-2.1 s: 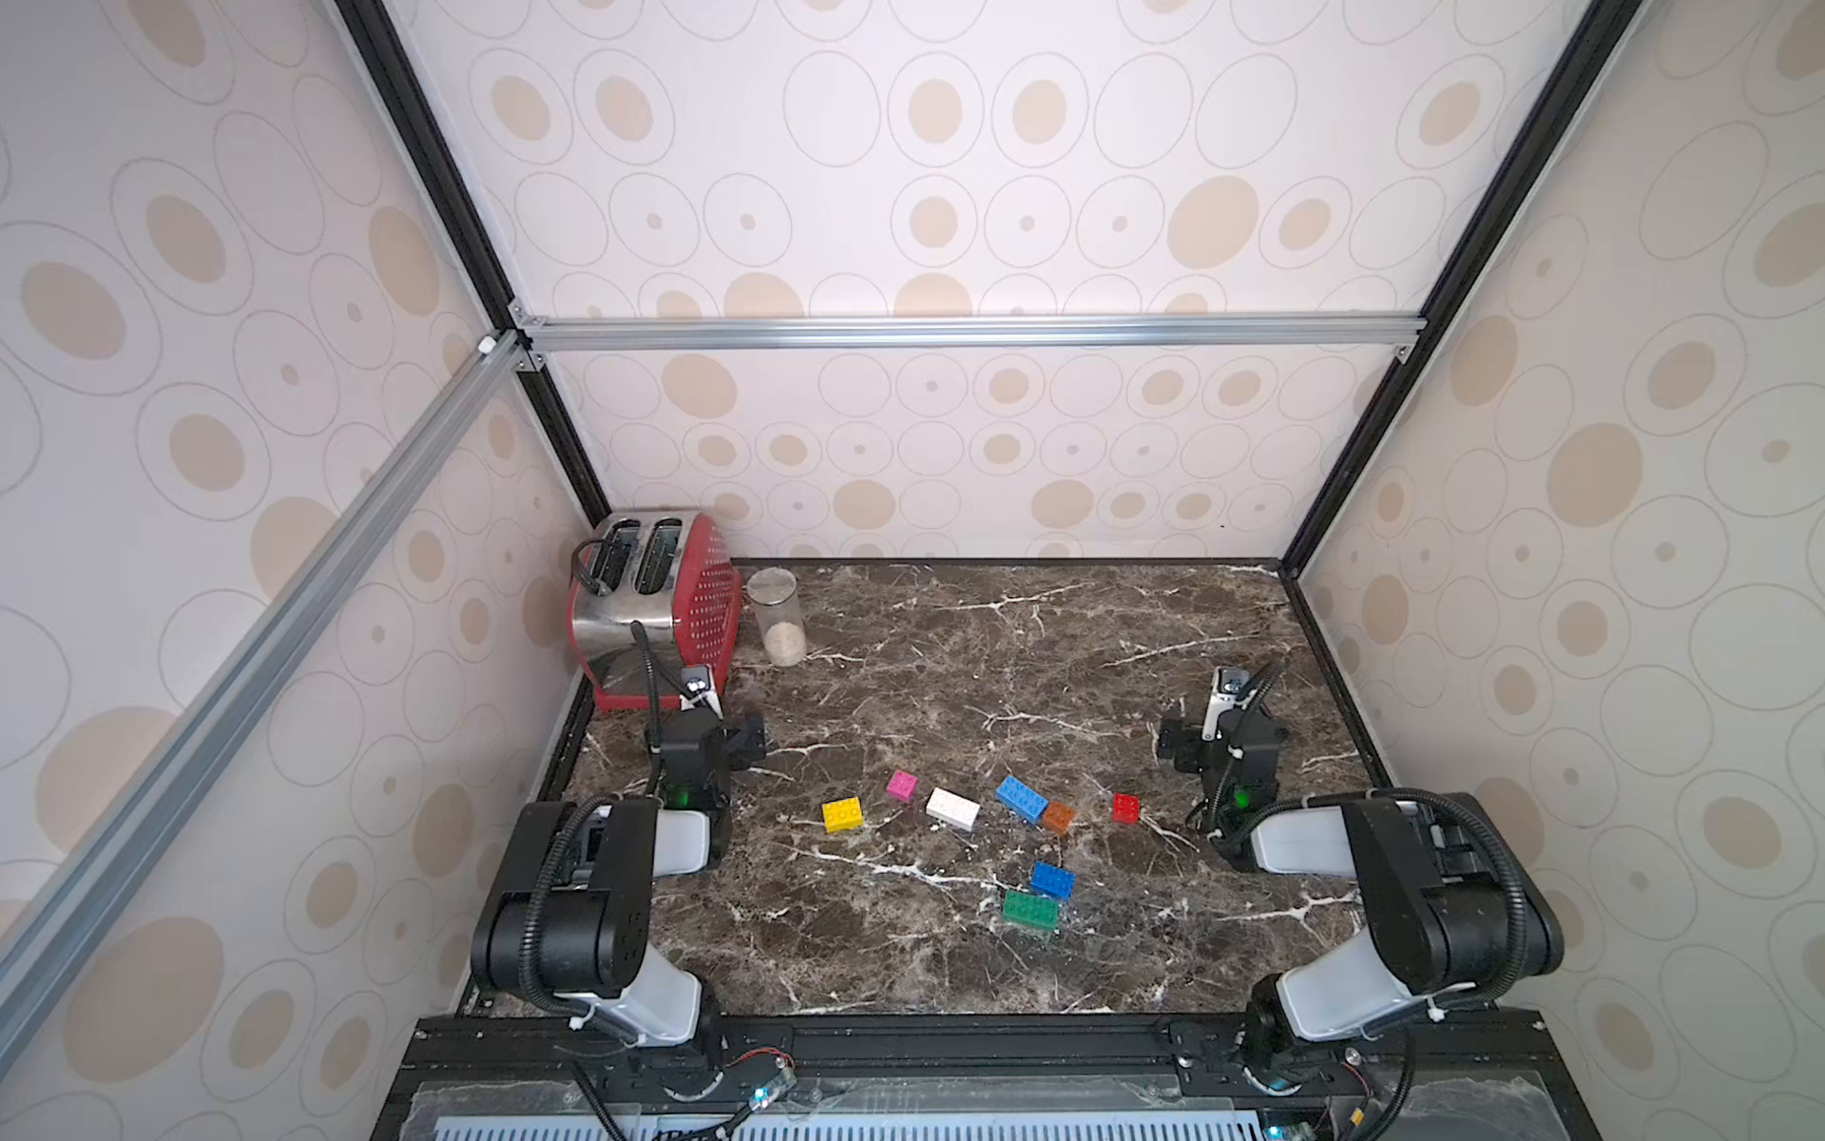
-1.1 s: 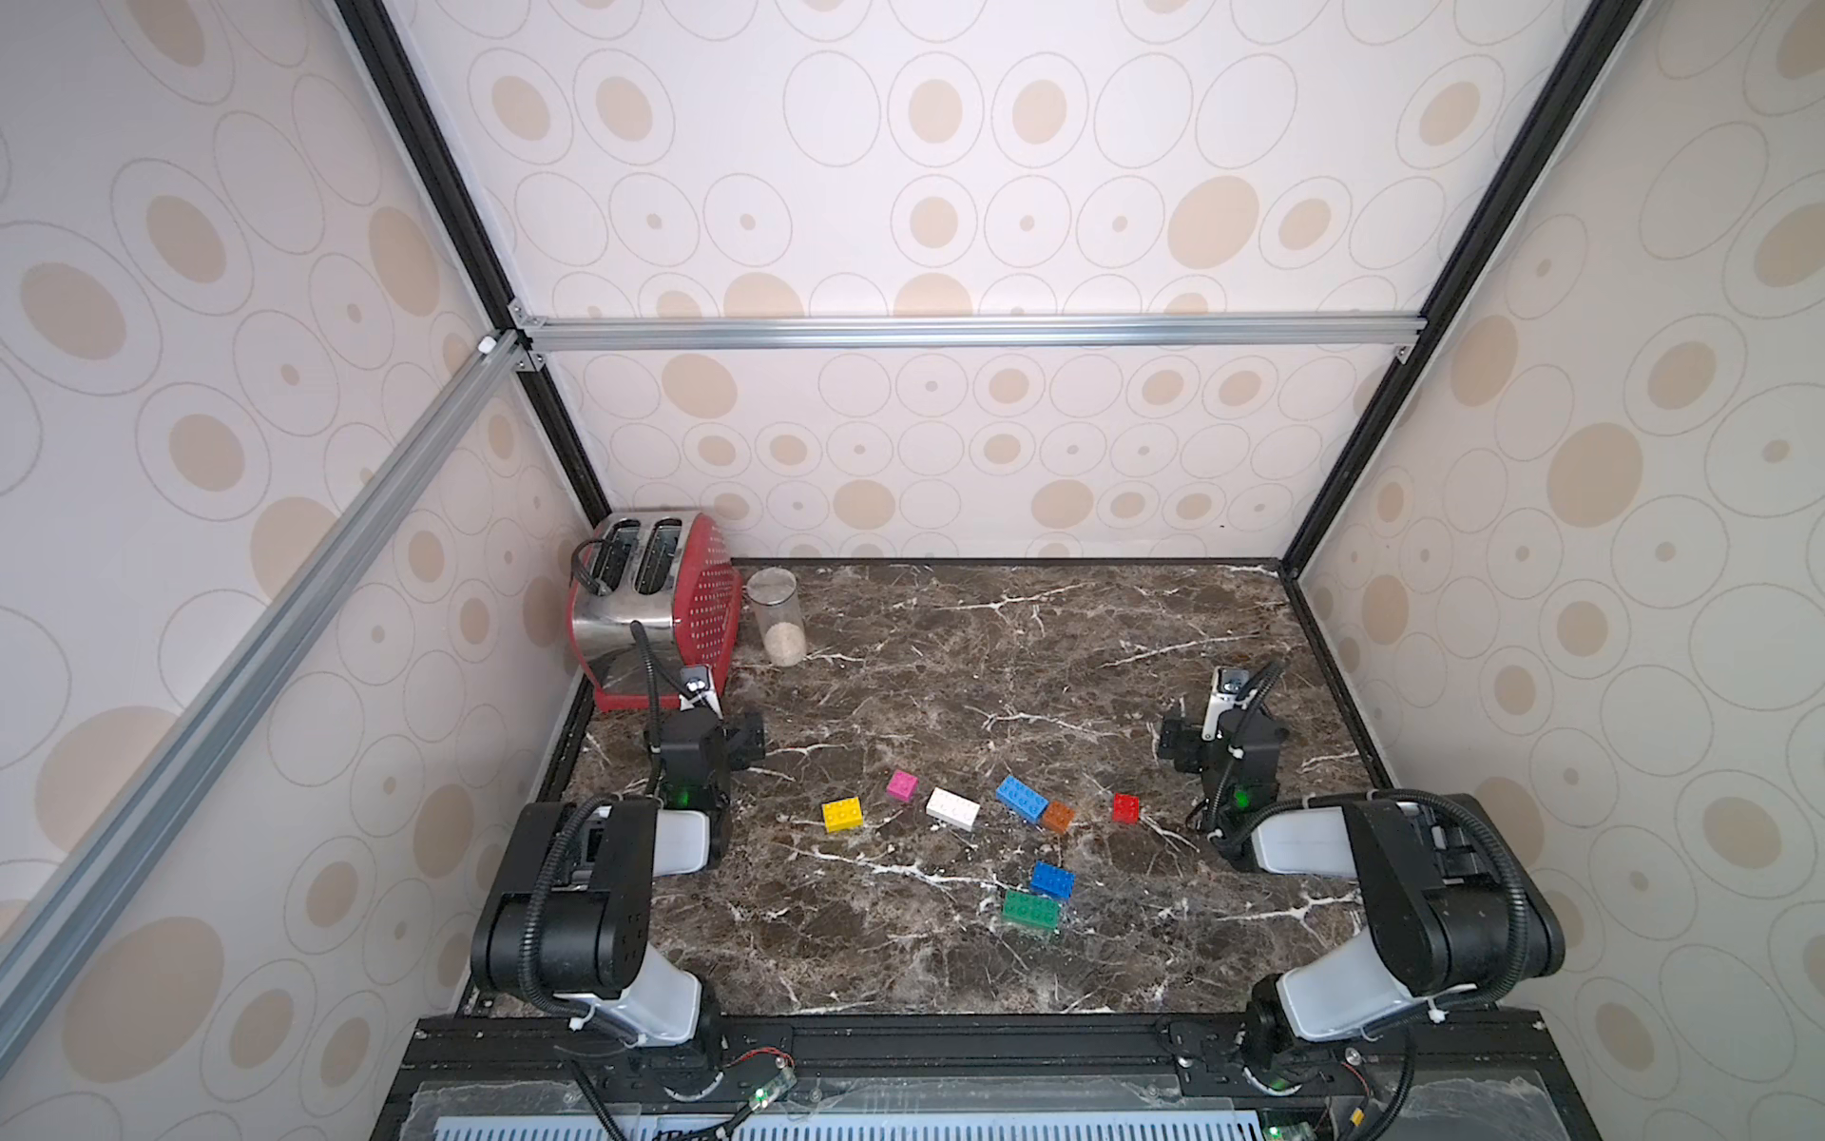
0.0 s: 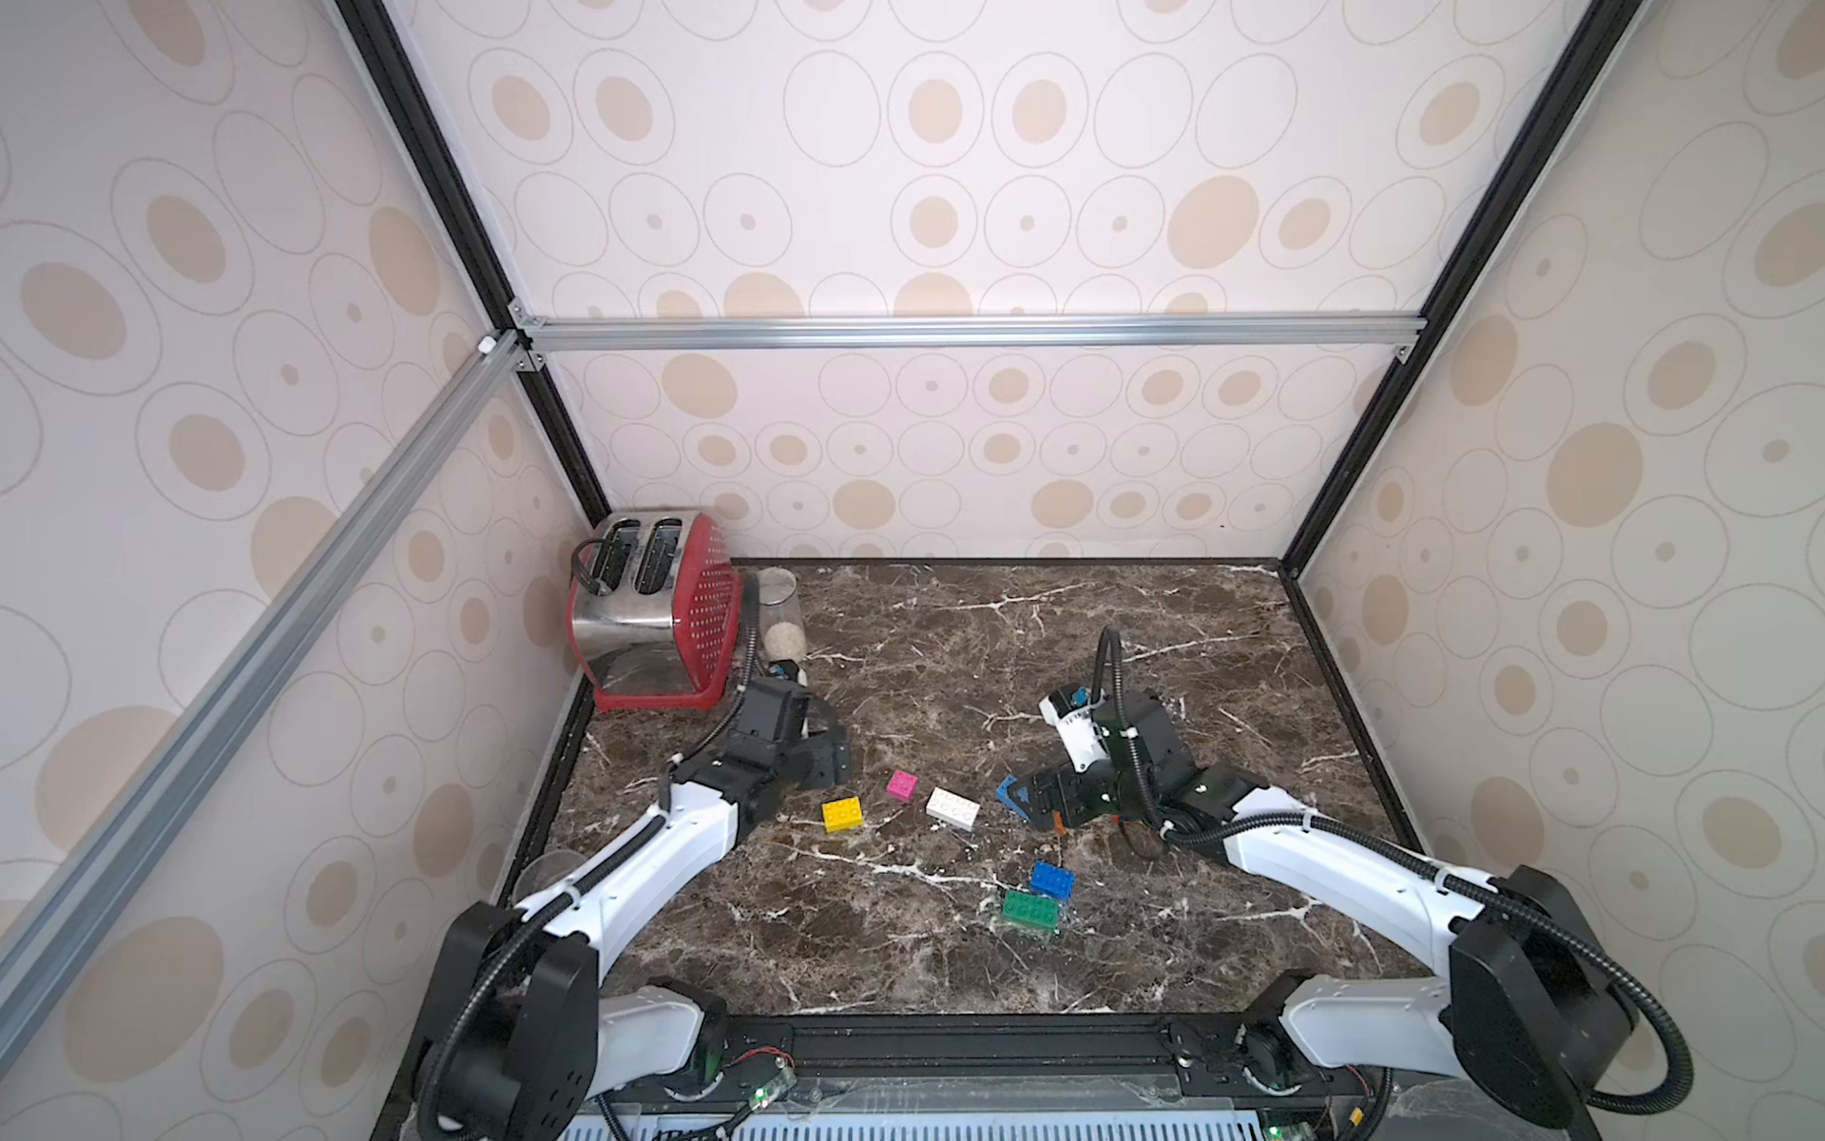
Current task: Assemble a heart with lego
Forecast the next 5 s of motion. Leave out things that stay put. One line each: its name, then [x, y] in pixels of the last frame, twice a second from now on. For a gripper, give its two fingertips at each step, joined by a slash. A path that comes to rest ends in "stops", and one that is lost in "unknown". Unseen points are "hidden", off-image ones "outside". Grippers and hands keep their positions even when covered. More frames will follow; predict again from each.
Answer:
pink lego brick: [901, 784] [901, 784] hidden hidden hidden hidden [924, 861] stops
robot's left gripper: [789, 751]/[847, 743] [877, 761]/[921, 764] [893, 783]/[923, 790] [894, 787]/[913, 791] [904, 844]/[925, 847] [916, 867]/[940, 868] [880, 837]/[936, 837] [798, 816]/[852, 807] [796, 833]/[850, 823] stops
robot's right gripper: [1011, 789]/[1062, 766] [1010, 813]/[1058, 789] [1015, 818]/[1063, 793] [1023, 825]/[1072, 801] [1022, 827]/[1070, 802] [1022, 831]/[1070, 803] [998, 838]/[1042, 799] [951, 836]/[976, 794] [945, 832]/[959, 802] stops

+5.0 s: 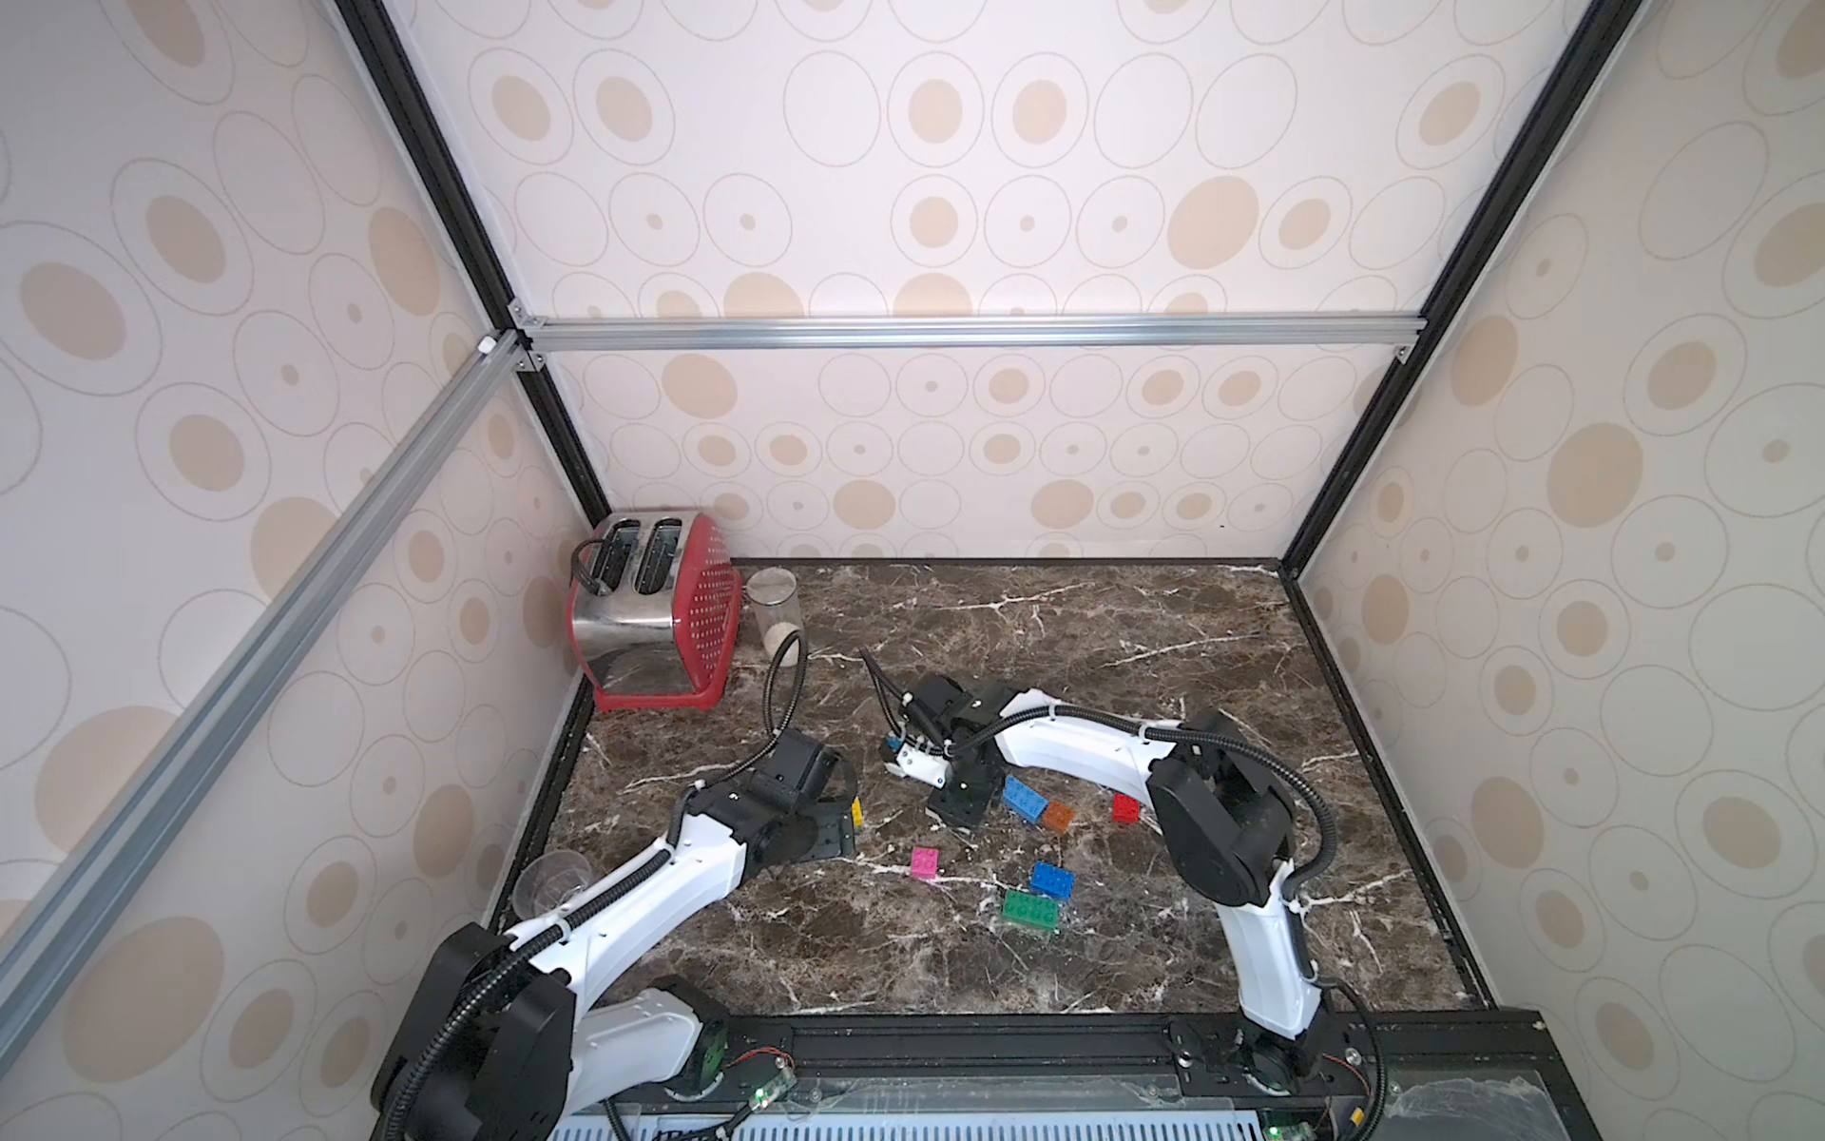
robot's left gripper: [789, 838]/[846, 826] [781, 839]/[838, 825] [760, 846]/[815, 824] [760, 848]/[815, 826] [749, 850]/[804, 825] [749, 851]/[805, 825] [750, 848]/[805, 822] [747, 847]/[804, 820] [743, 848]/[800, 821] [752, 848]/[808, 820] [775, 837]/[829, 811]
robot's right gripper: [949, 824]/[960, 801] [949, 823]/[957, 804] [926, 853]/[931, 832] [925, 858]/[929, 837] [925, 864]/[930, 843] [926, 870]/[930, 849] [919, 871]/[923, 849] [913, 869]/[917, 847] [914, 869]/[919, 847] [953, 872]/[958, 850] [946, 870]/[955, 835]

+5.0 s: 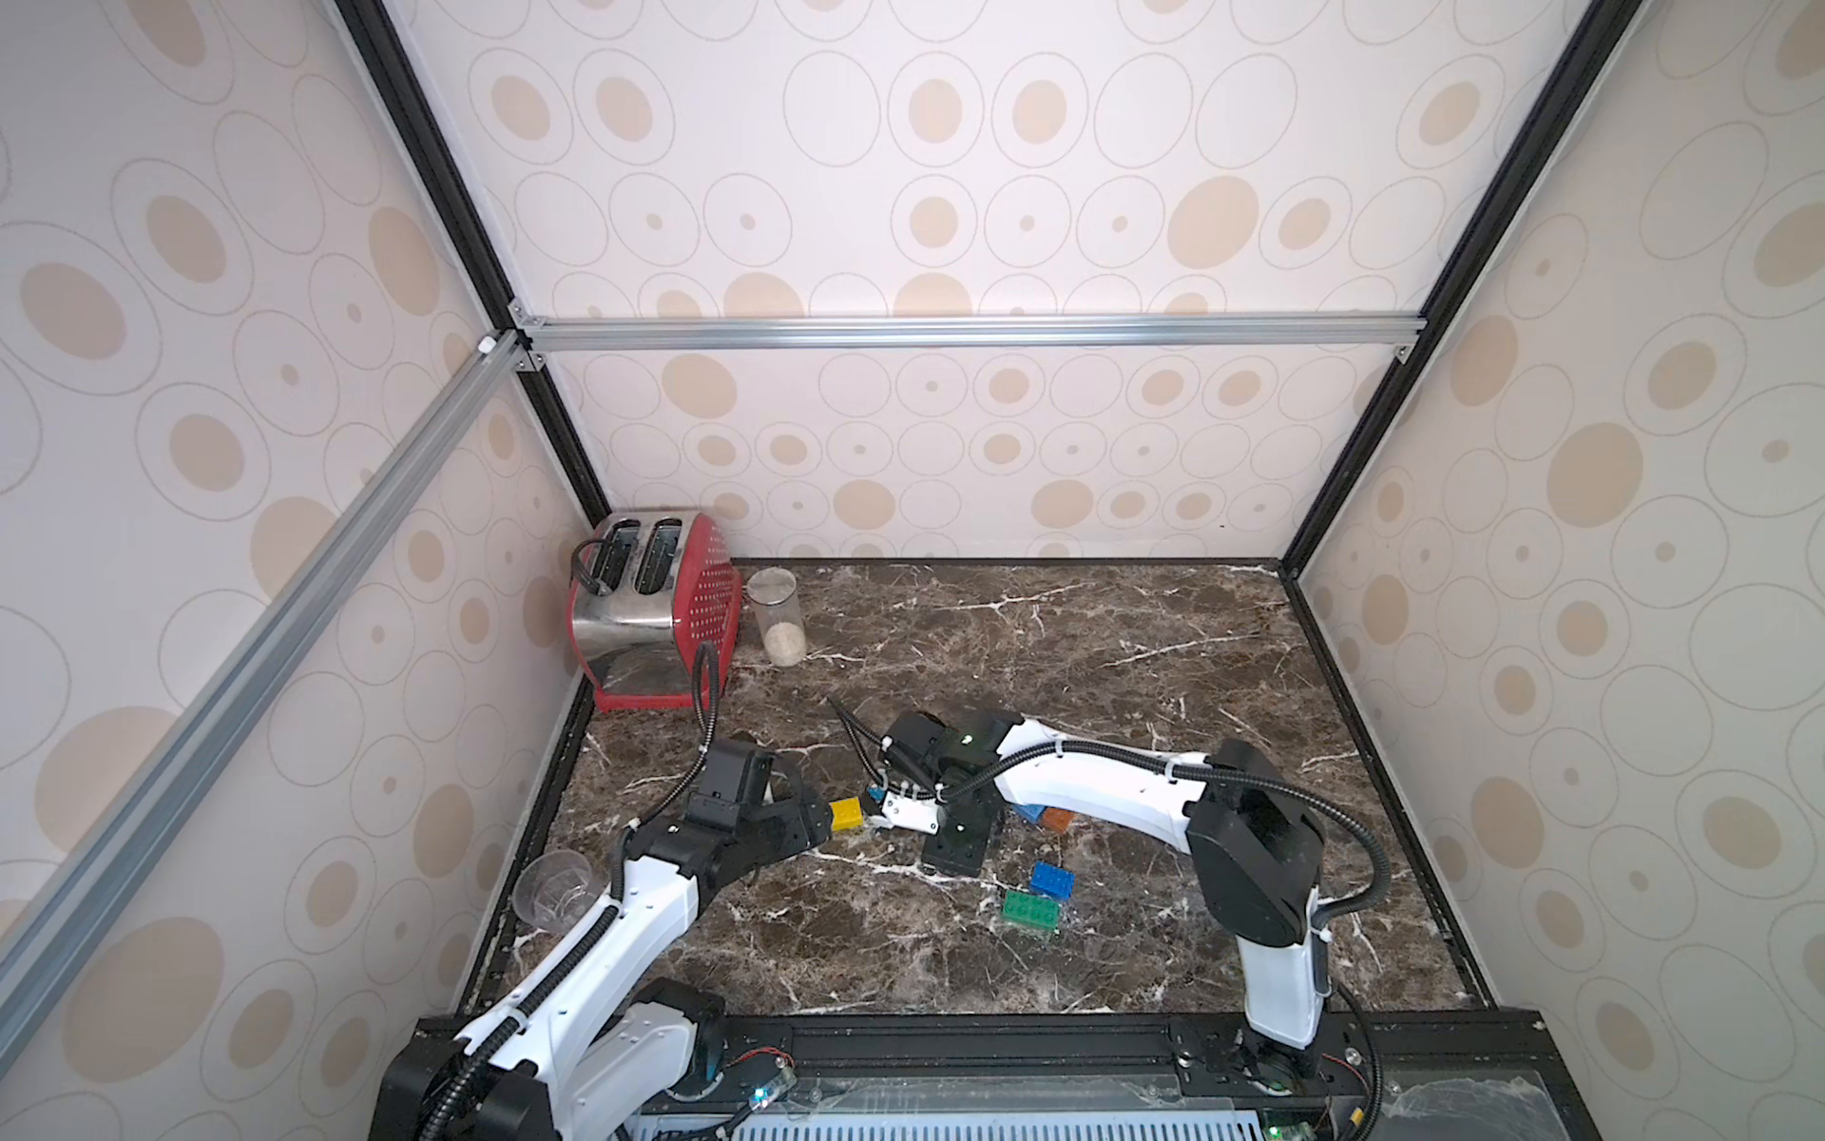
robot's left gripper: [774, 837]/[828, 811] [811, 838]/[859, 819] [830, 842]/[877, 825] [831, 844]/[878, 826] [831, 843]/[878, 826] [832, 841]/[877, 825] [833, 840]/[878, 824] [838, 842]/[882, 826] [803, 837]/[845, 816] stops
robot's right gripper: [947, 872]/[956, 838] [996, 859]/[1014, 826] [1024, 881]/[1048, 857] [1038, 874]/[1063, 855] [1044, 878]/[1066, 861] [1043, 879]/[1063, 861] [1045, 877]/[1061, 863] [1019, 857]/[1031, 839] [961, 859]/[967, 838] stops

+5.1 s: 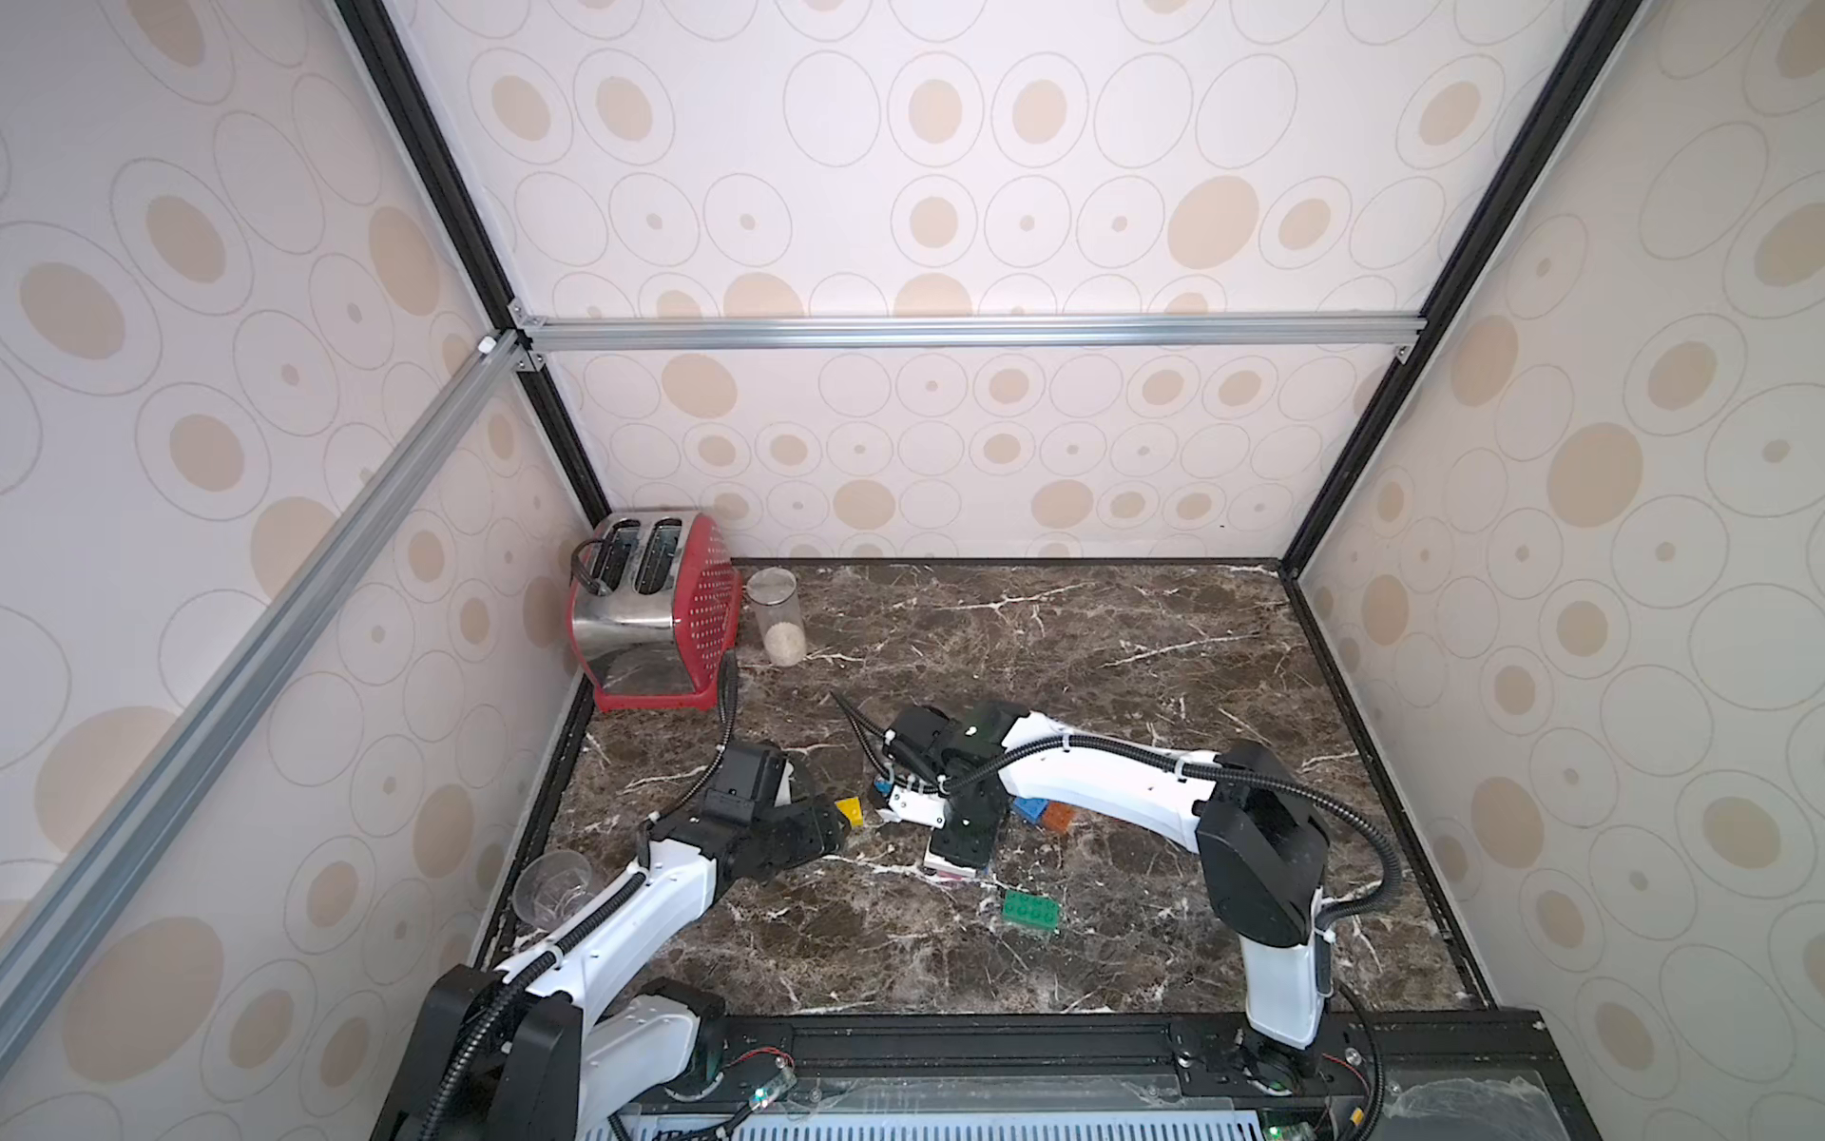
yellow lego brick: [844, 816] [844, 816] [844, 816] [844, 816] [844, 816] [844, 816] [846, 818] [856, 831] [867, 847] stops
robot's left gripper: [806, 846]/[849, 825] [807, 846]/[850, 824] [805, 847]/[849, 826] [804, 846]/[847, 824] [802, 848]/[848, 825] [805, 840]/[855, 818] [831, 810]/[875, 800] [848, 814]/[878, 812] [825, 815]/[875, 806] [753, 823]/[799, 799] [748, 828]/[792, 801]
robot's right gripper: [958, 861]/[964, 840] [959, 863]/[966, 843] [959, 865]/[967, 844] [967, 869]/[972, 847] [967, 873]/[973, 842] [956, 866]/[964, 825] [968, 869]/[979, 829] [970, 865]/[980, 826] [947, 869]/[958, 830] [888, 874]/[899, 837] [870, 867]/[881, 838]

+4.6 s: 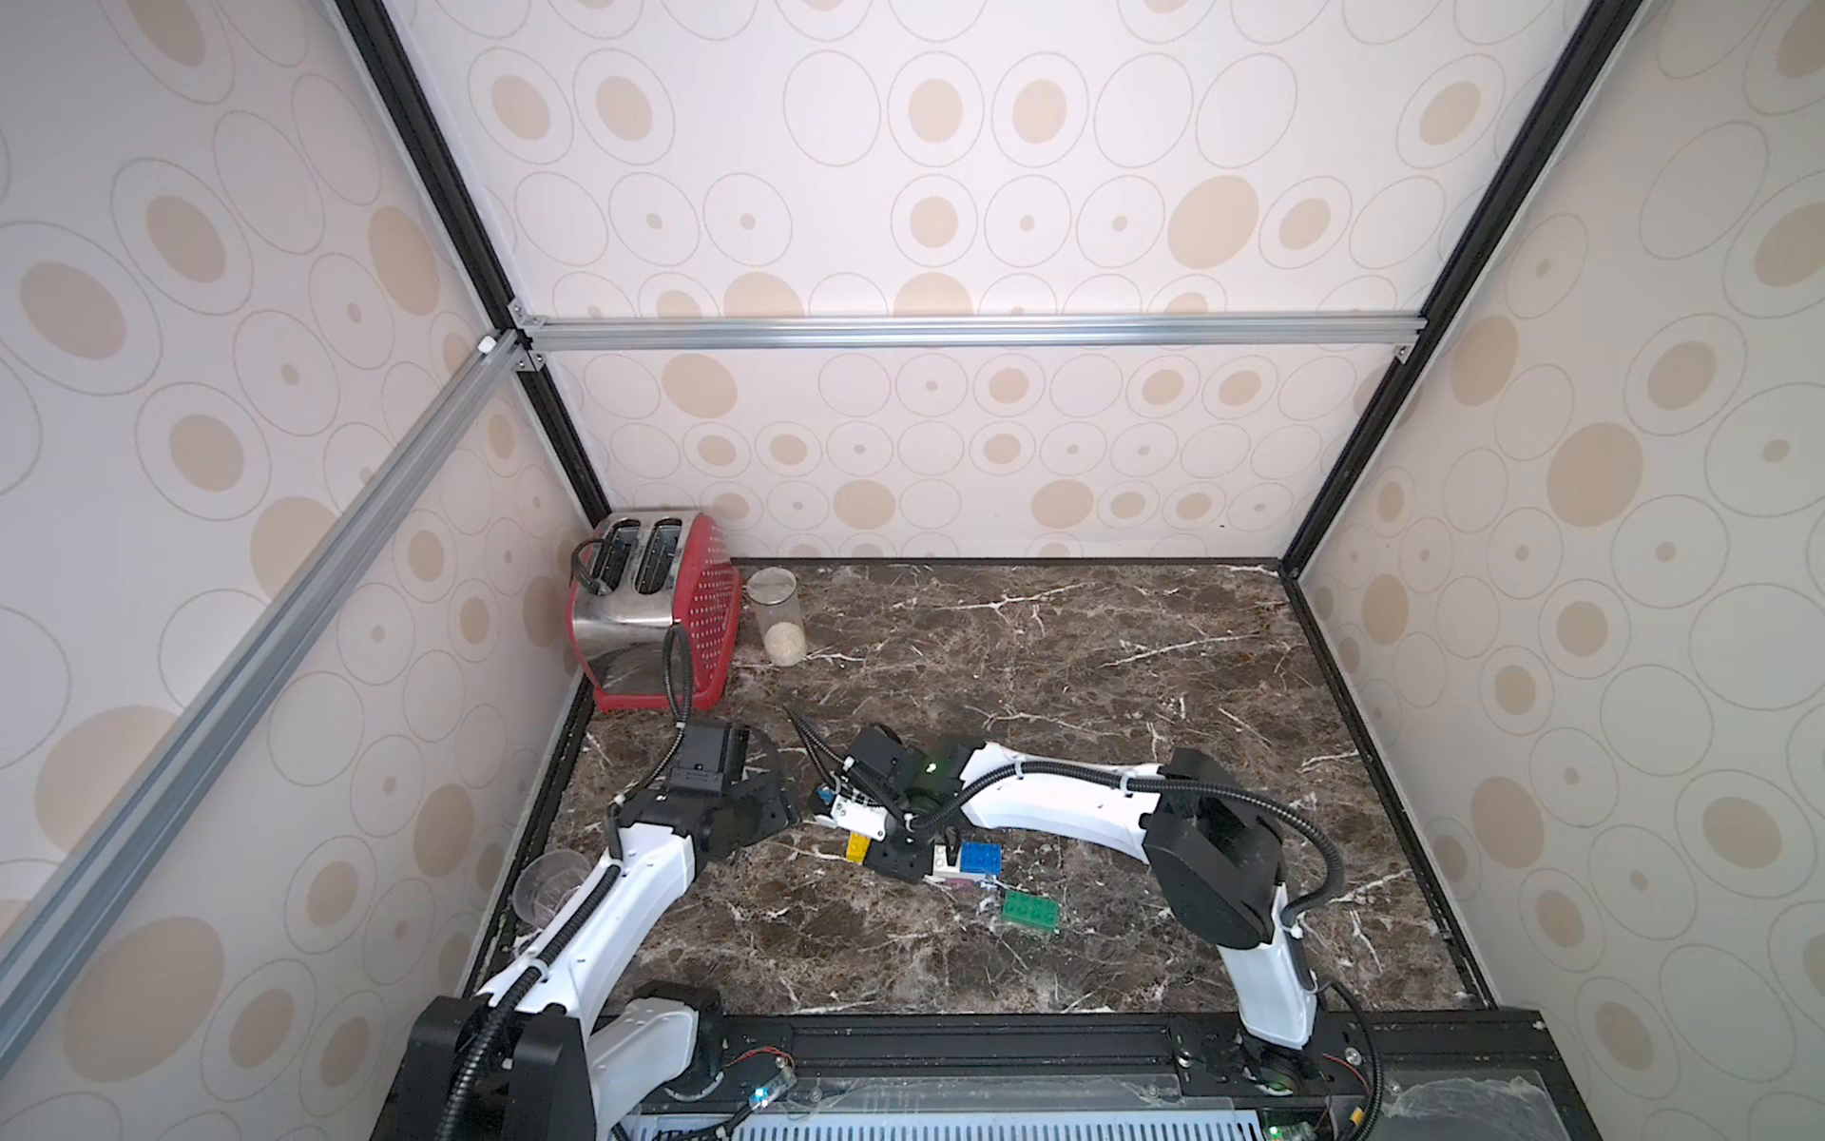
yellow lego brick: [867, 847] [867, 847] [879, 847] [906, 845] [924, 850] [936, 853] stops
robot's left gripper: [749, 824]/[795, 799] [750, 829]/[794, 801] [755, 828]/[798, 802] [801, 824]/[842, 801] [828, 819]/[867, 797] [841, 829]/[880, 808] stops
robot's right gripper: [882, 874]/[893, 838] [871, 867]/[881, 841] [875, 864]/[882, 843] [916, 844]/[920, 822] [933, 867]/[937, 844] [946, 866]/[949, 844] stops

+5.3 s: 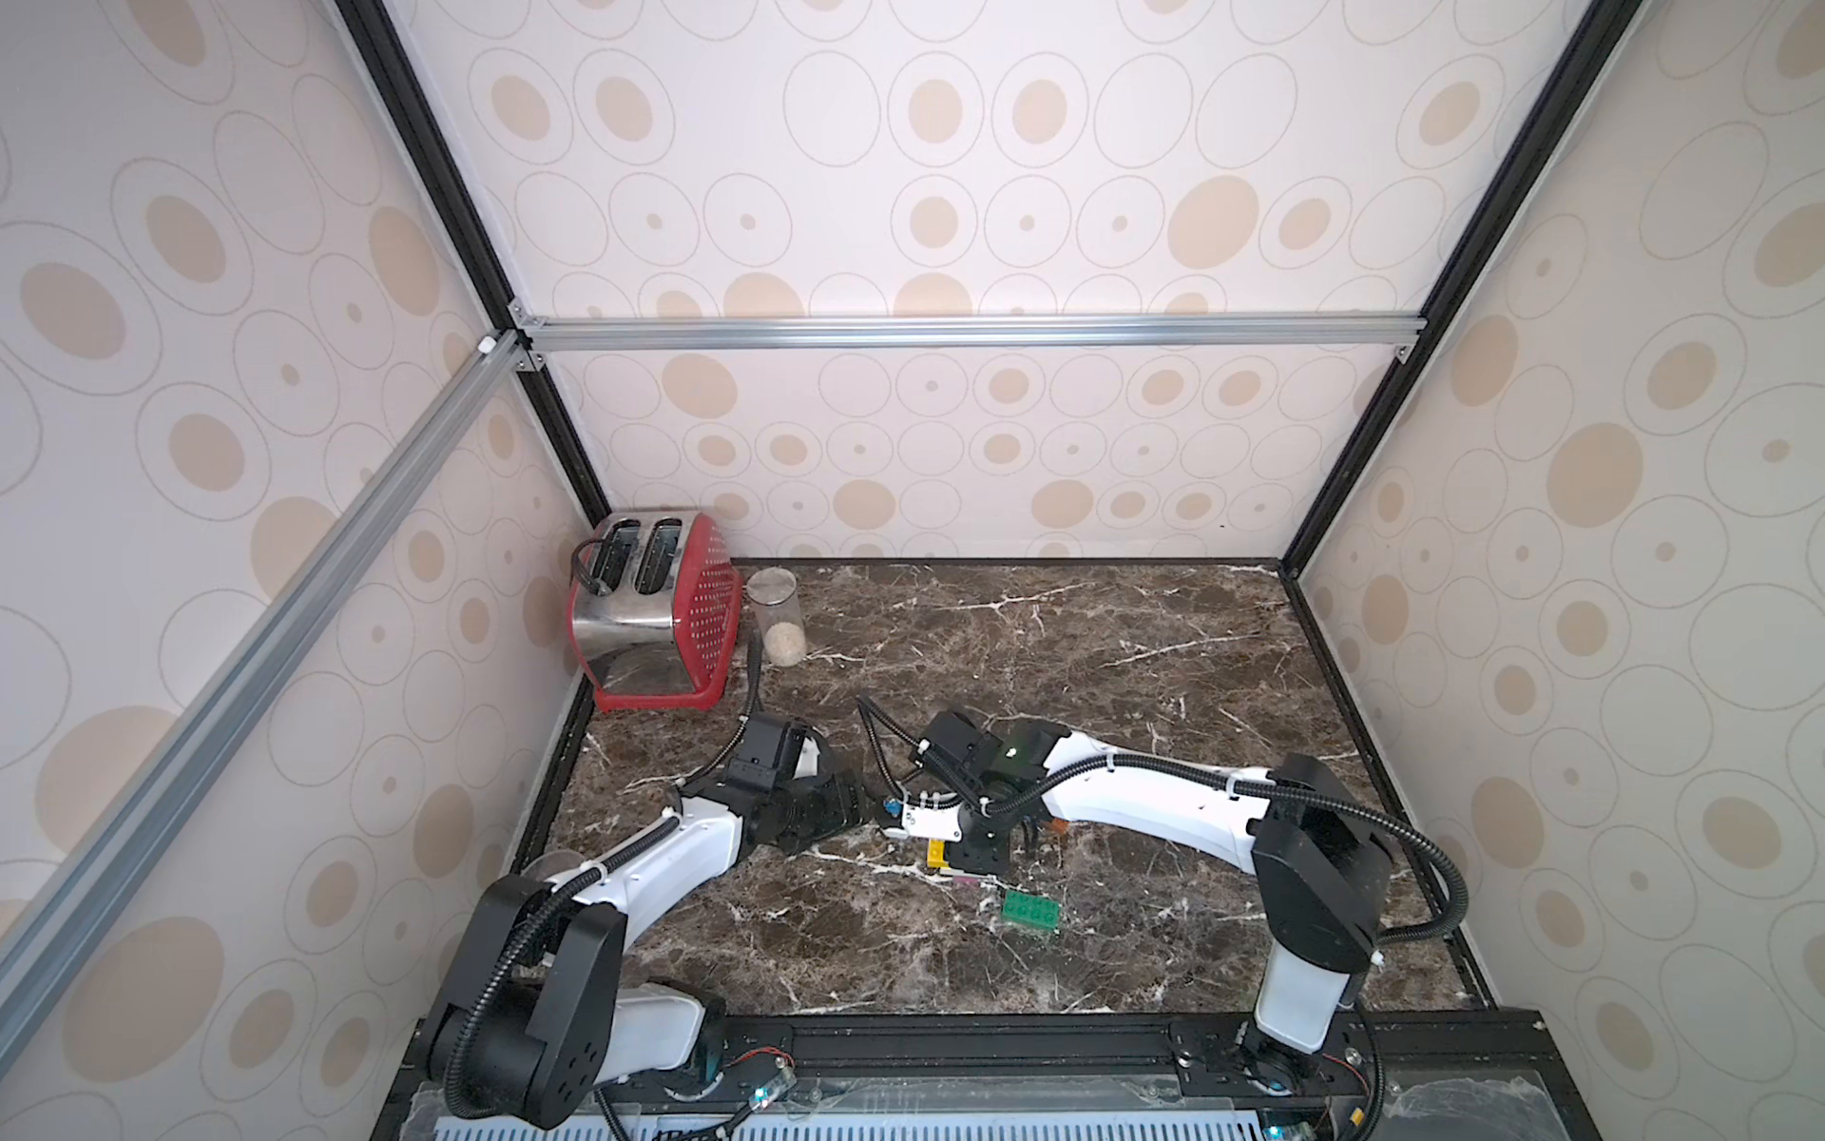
robot's left gripper: [841, 825]/[882, 804] [840, 824]/[881, 803] [838, 825]/[879, 805] [837, 824]/[878, 803] [835, 821]/[877, 800] [834, 823]/[876, 802] [867, 826]/[907, 811] stops
robot's right gripper: [959, 863]/[960, 841] [960, 865]/[962, 844] [960, 867]/[963, 846] [957, 870]/[960, 848] [948, 854]/[950, 832] [949, 867]/[953, 828] [968, 816]/[979, 774] [1010, 802]/[1029, 769] [1005, 803]/[1024, 775] stops

